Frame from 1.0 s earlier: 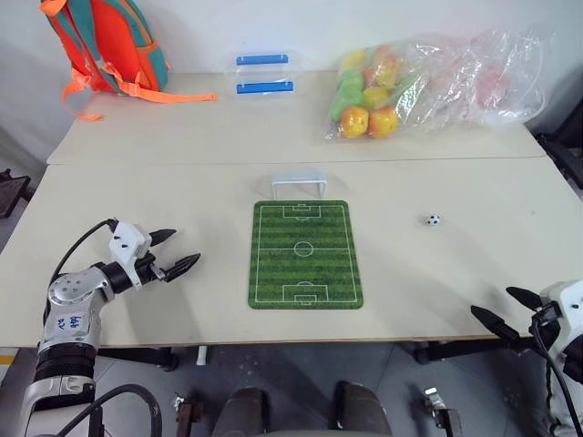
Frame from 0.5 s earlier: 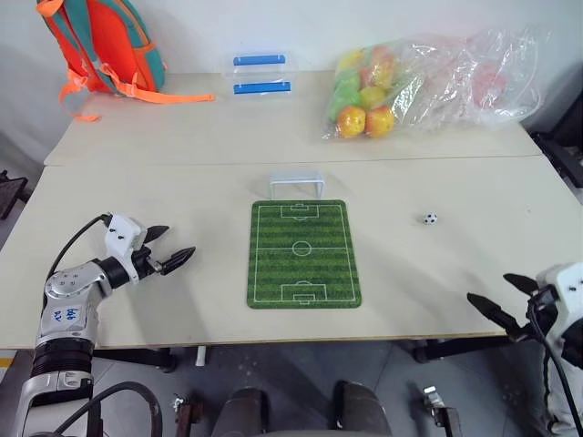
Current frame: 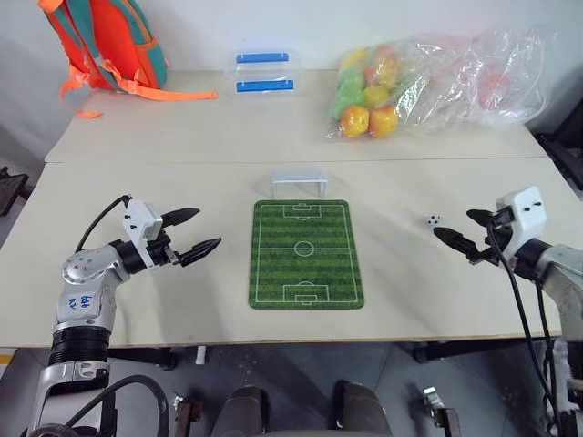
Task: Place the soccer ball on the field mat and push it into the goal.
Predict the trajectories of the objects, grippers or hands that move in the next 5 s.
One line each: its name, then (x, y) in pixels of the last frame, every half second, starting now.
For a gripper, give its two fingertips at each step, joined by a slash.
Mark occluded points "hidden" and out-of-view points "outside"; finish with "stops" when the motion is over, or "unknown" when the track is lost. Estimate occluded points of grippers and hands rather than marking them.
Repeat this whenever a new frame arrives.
small black and white soccer ball: (433, 219) (426, 217) (399, 216) (343, 233) (305, 277) (293, 288) (292, 289) (292, 289) (292, 289) hidden (292, 289)
left gripper: (200, 210)/(221, 239) (202, 214)/(223, 244) (204, 219)/(222, 251) (212, 236)/(222, 270) (218, 249)/(222, 286) (222, 251)/(224, 290) (223, 250)/(226, 288) (225, 247)/(229, 285) (227, 243)/(231, 281) (228, 242)/(231, 280) (223, 247)/(227, 286)
right gripper: (434, 229)/(466, 212) (405, 226)/(434, 211) (386, 220)/(395, 210) (332, 241)/(336, 227) (298, 287)/(297, 272) (288, 298)/(285, 283) (286, 299)/(283, 283) (284, 300)/(282, 280) (281, 302)/(278, 273) (284, 292)/(283, 285) (285, 312)/(284, 308)

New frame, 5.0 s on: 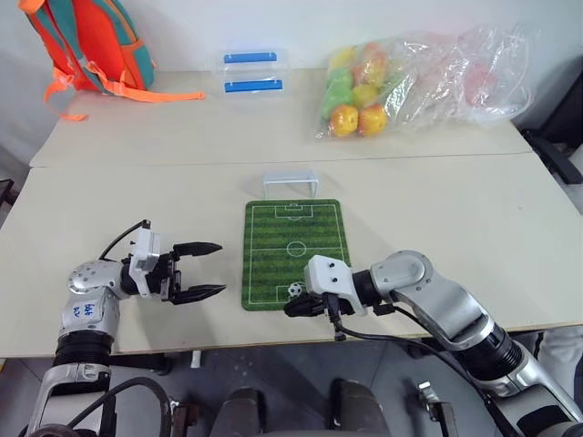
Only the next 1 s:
small black and white soccer ball: (292, 289) (286, 237) (285, 190)
left gripper: (223, 247)/(227, 286) (224, 239)/(228, 278) (208, 210)/(220, 244)
right gripper: (285, 312)/(284, 308) (301, 227)/(300, 224) (344, 220)/(344, 217)

